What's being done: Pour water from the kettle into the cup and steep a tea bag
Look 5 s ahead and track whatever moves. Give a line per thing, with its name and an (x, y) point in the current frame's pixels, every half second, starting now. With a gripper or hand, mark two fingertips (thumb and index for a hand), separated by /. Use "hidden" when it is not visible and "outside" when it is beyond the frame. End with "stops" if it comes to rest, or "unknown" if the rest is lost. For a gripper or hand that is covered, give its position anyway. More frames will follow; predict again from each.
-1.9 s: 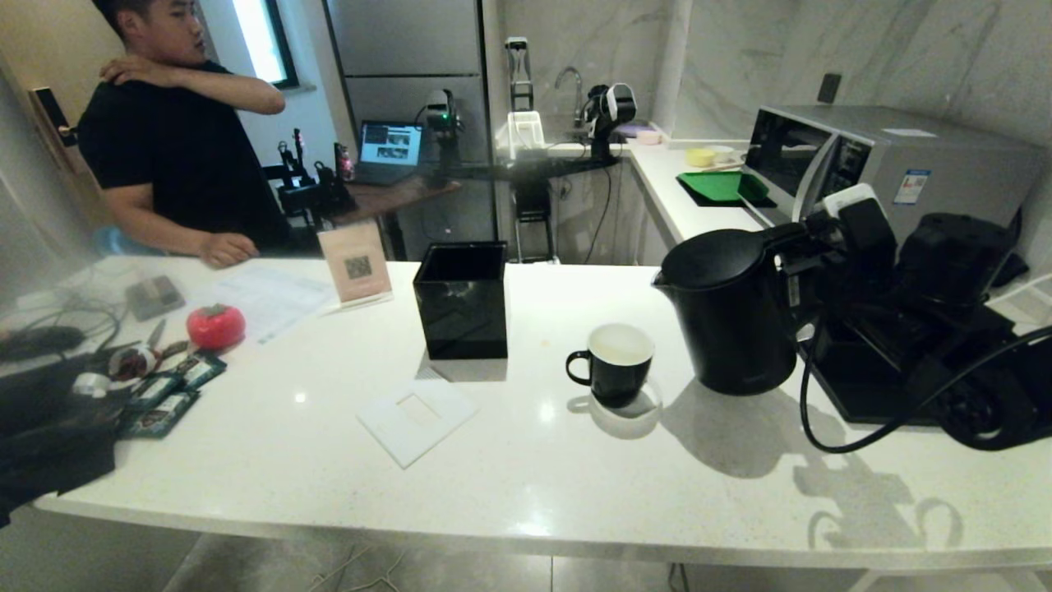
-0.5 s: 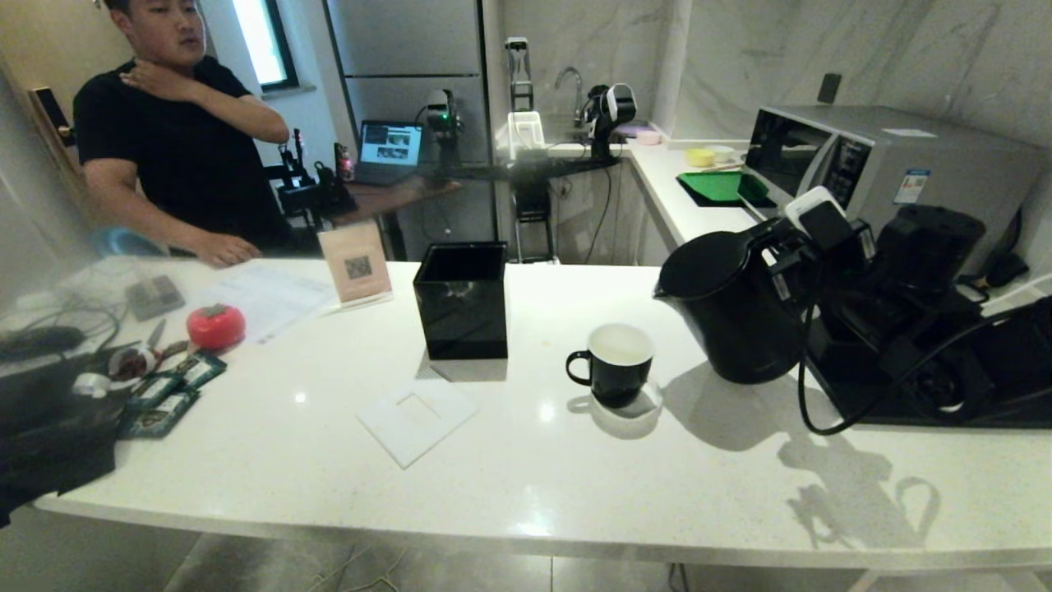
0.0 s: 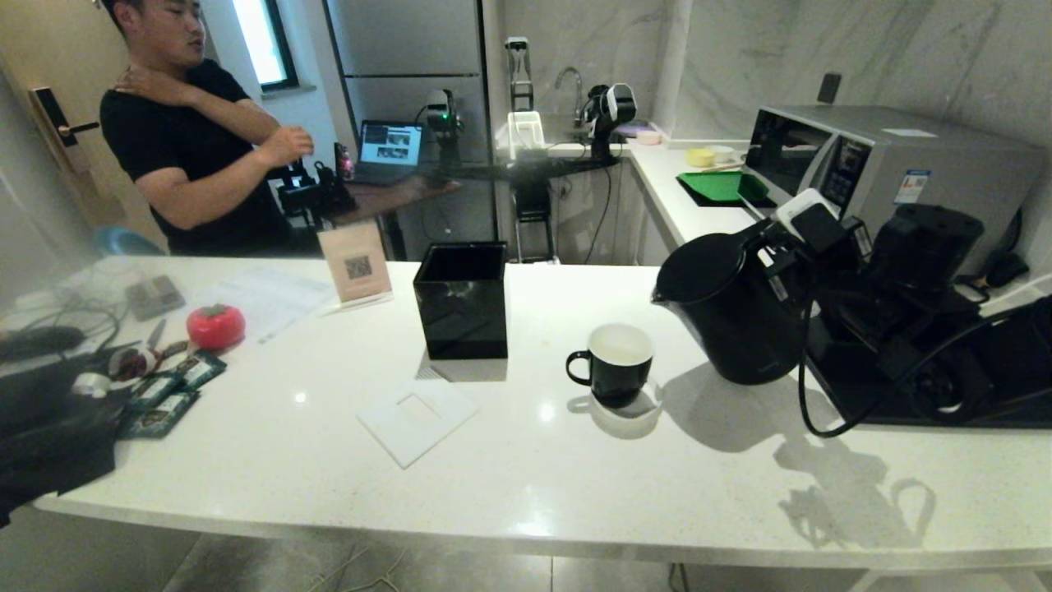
human hand on the left: (135, 69)/(115, 82) (151, 75)/(131, 80) (145, 66)/(125, 74) (148, 53)/(131, 62) (135, 69)/(117, 79) (264, 94)/(272, 87) (296, 155)/(307, 159) (360, 181)/(373, 186) stops
human hand on the right: (302, 141)/(312, 143) (234, 72)/(247, 78) (288, 87)/(296, 85) (323, 99)/(331, 99) (317, 100)/(325, 104) (322, 117)/(332, 113) (316, 161)/(324, 155) (319, 184)/(327, 179) (345, 156)/(350, 146) stops
robot's right gripper: (753, 222)/(775, 209) (741, 219)/(762, 204) (730, 209)/(750, 193) (727, 209)/(746, 191) (724, 210)/(742, 192) (724, 215)/(741, 198) (724, 215)/(740, 197) (721, 216)/(736, 197) stops

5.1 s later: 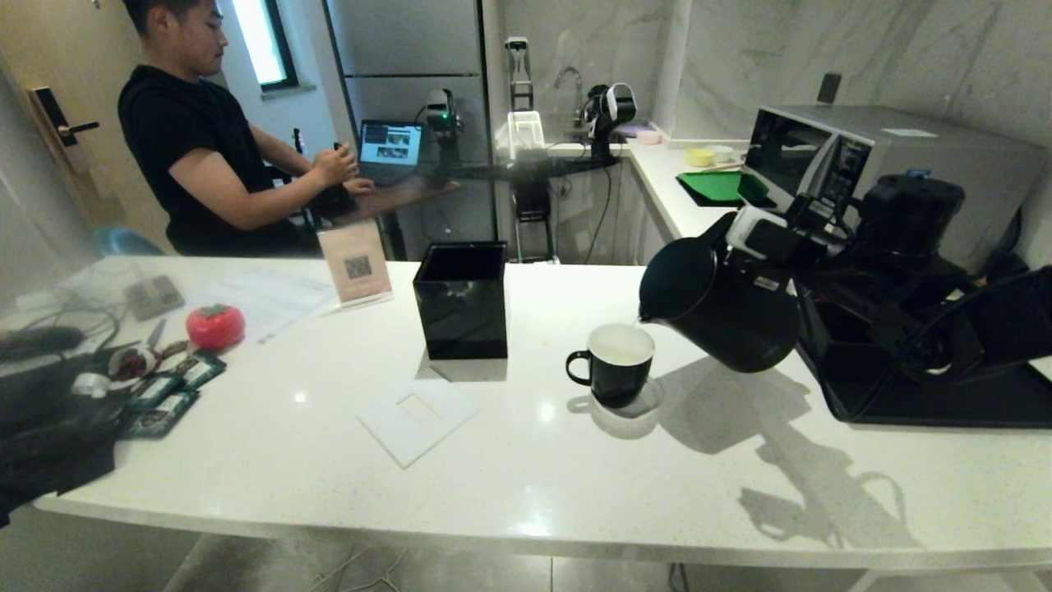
black electric kettle: (725, 299) (723, 301) (724, 301) (725, 301) (725, 303) (725, 306) (725, 305) (725, 302) (735, 298) (754, 295) (768, 282)
human hand on the right: (347, 158)/(350, 146) (347, 158)/(352, 146) (347, 158)/(349, 146) (347, 158)/(346, 145) (350, 144)/(349, 131) (356, 119)/(355, 104) (366, 106)/(367, 93) (380, 105)/(385, 94) (394, 109)/(402, 98) stops
robot's right gripper: (720, 211)/(731, 195) (720, 213)/(730, 197) (719, 215)/(729, 199) (719, 215)/(728, 198) (718, 215)/(728, 198) (724, 217)/(734, 201) (728, 218)/(740, 203) (743, 216)/(757, 204) (765, 217)/(781, 207) (796, 218)/(814, 212) (820, 218)/(839, 216)

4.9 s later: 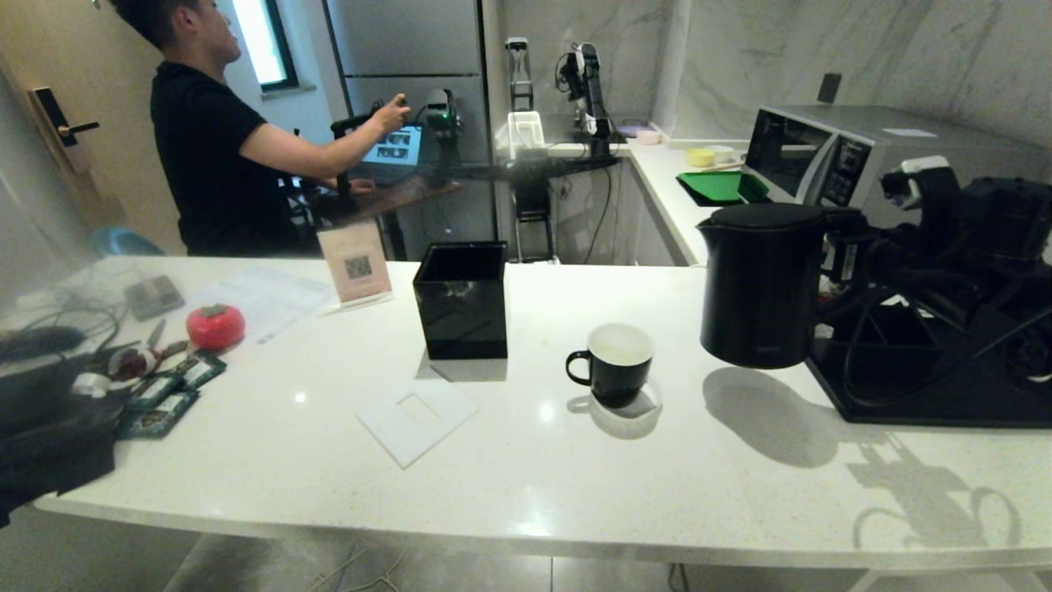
black electric kettle: (768, 283) (771, 278) (774, 274) (784, 280) (793, 289) (799, 292) (805, 292) (806, 295) (804, 299) stops
human hand on the right: (398, 109)/(404, 95) (398, 102)/(404, 89) (407, 102)/(414, 90) (413, 104)/(421, 93) (417, 109)/(426, 97) (425, 117)/(433, 104) (435, 125)/(442, 112) (438, 128)/(445, 114) (437, 126)/(444, 113) (436, 125)/(442, 112) (404, 119)/(409, 105)
robot's right gripper: (819, 219)/(838, 217) (826, 214)/(845, 213) (831, 211)/(851, 210) (844, 217)/(864, 217) (854, 223)/(875, 223) (864, 228)/(886, 228) (873, 232)/(894, 232) (878, 237)/(899, 238) stops

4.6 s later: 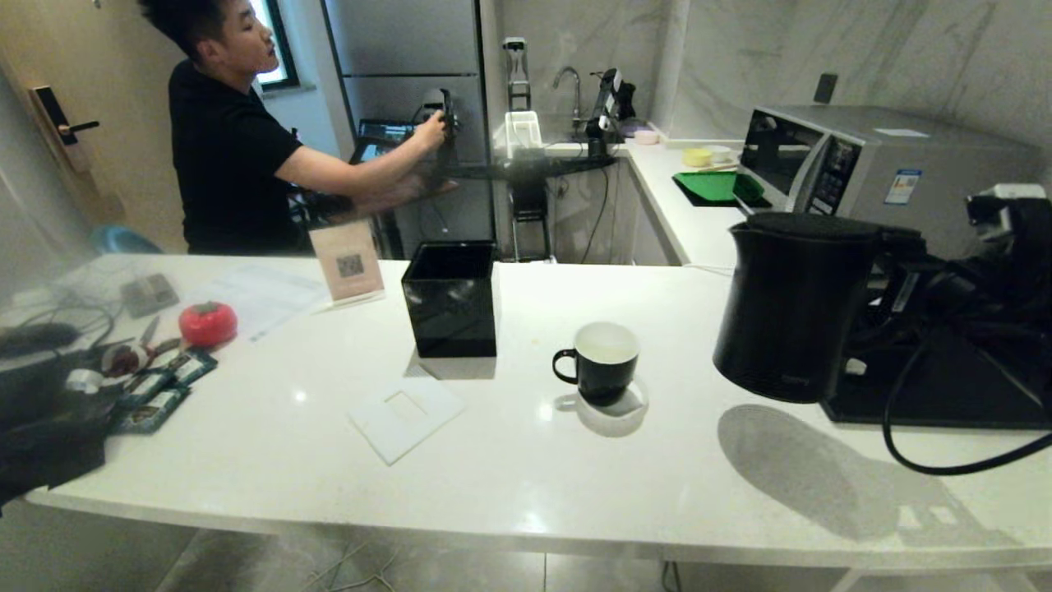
black electric kettle: (802, 304) (806, 304) (810, 304) (816, 304) (822, 304) (837, 305) (853, 306) (853, 307) (847, 310) (834, 315) (828, 316)
human hand on the left: outside outside outside outside (296, 171)/(309, 176) (260, 157)/(272, 156) (221, 139)/(231, 133) (235, 137)/(246, 130) (249, 137)/(261, 129) (264, 138)/(277, 130) (278, 140)/(291, 133)
human hand on the right: (436, 125)/(442, 112) (396, 117)/(401, 104) (356, 110)/(360, 95) (326, 111)/(330, 96) (304, 118)/(308, 103) (297, 123)/(302, 110) (297, 127)/(303, 115) (304, 130)/(311, 119) (313, 135)/(321, 123) (325, 141)/(333, 129) (333, 144)/(342, 133)
robot's right gripper: (876, 241)/(897, 241) (876, 243)/(897, 244) (876, 242)/(898, 243) (880, 242)/(901, 242) (883, 241)/(905, 242) (902, 241)/(924, 242) (925, 249)/(948, 251) (929, 252)/(951, 254) (919, 263)/(940, 266) (904, 272)/(924, 275) (895, 280)/(915, 282)

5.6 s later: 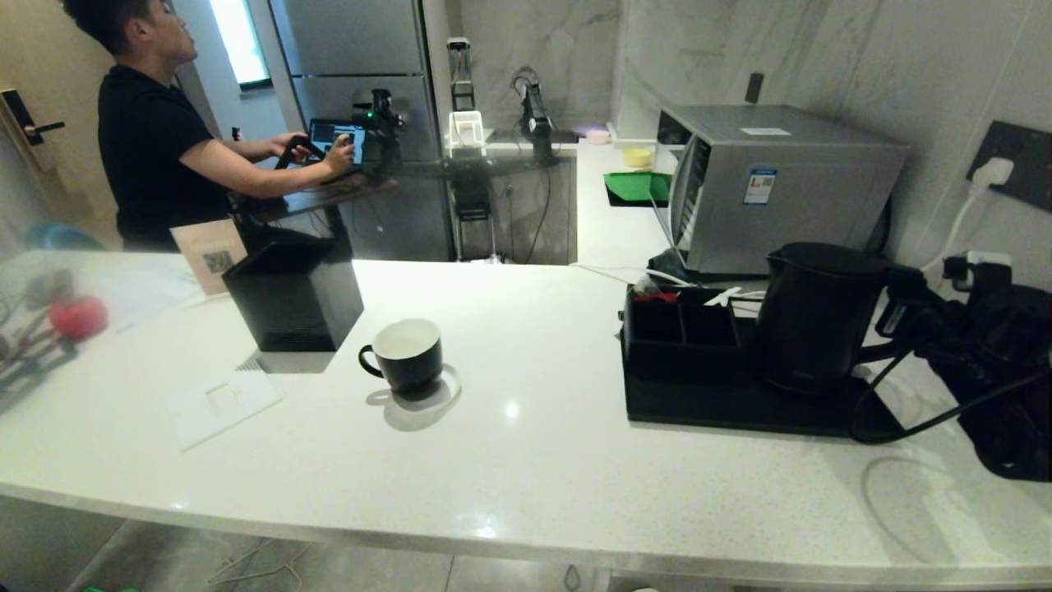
human hand on the left: (294, 143)/(307, 137) (299, 146)/(312, 140) (301, 148)/(314, 142) (303, 149)/(317, 144) (304, 150)/(317, 144) (304, 150)/(317, 143) (300, 146)/(313, 140) (279, 142)/(291, 134) (228, 138)/(237, 128) stops
human hand on the right: (342, 148)/(352, 137) (347, 151)/(355, 140) (350, 155)/(359, 143) (354, 158)/(363, 147) (355, 158)/(365, 147) (355, 155)/(365, 144) (351, 150)/(362, 139) (332, 146)/(344, 136) (288, 143)/(299, 140) (271, 151)/(282, 148) (289, 149)/(301, 144)
robot's right gripper: (884, 275)/(903, 277) (880, 276)/(898, 279) (883, 278)/(901, 281) (884, 278)/(903, 280) (870, 278)/(918, 283) (859, 285)/(928, 293) (866, 295)/(946, 304) (895, 315)/(987, 326) (924, 329)/(1003, 338) (972, 345)/(975, 345) (978, 357)/(980, 358)

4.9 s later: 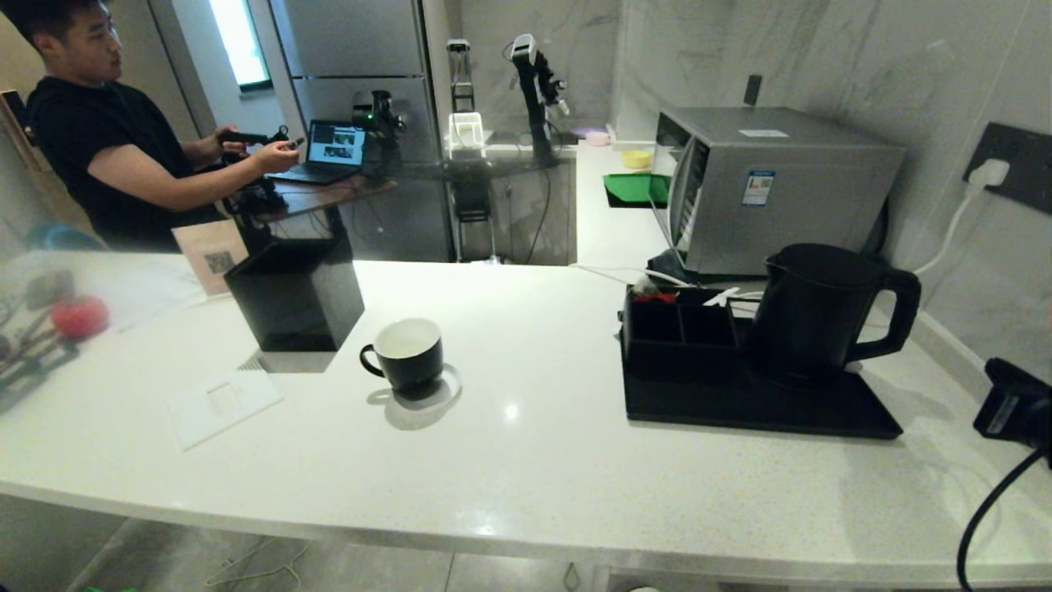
human hand on the left: (225, 141)/(235, 132) (239, 135)/(249, 125) (255, 133)/(266, 123) (261, 133)/(274, 123) (265, 134)/(278, 124) (268, 135)/(282, 126) (272, 135)/(285, 127) (274, 135)/(287, 128) (274, 135)/(288, 128) (265, 133)/(279, 125) (249, 133)/(261, 124)
human hand on the right: (286, 151)/(298, 146) (310, 135)/(325, 126) (325, 132)/(339, 122) (334, 141)/(348, 134) (340, 144)/(355, 136) (344, 142)/(359, 134) (346, 141)/(361, 133) (348, 144)/(363, 137) (348, 143)/(363, 135) (339, 137)/(354, 129) (323, 129)/(336, 118)
robot's right gripper: (978, 355)/(981, 355) (957, 366)/(959, 366) (860, 341)/(862, 341) (765, 301)/(767, 300) (715, 272)/(717, 271) (679, 243)/(680, 242) (645, 243)/(647, 242) (639, 250)/(640, 250) (631, 260)/(650, 252) (622, 270)/(660, 253) (616, 270)/(661, 250)

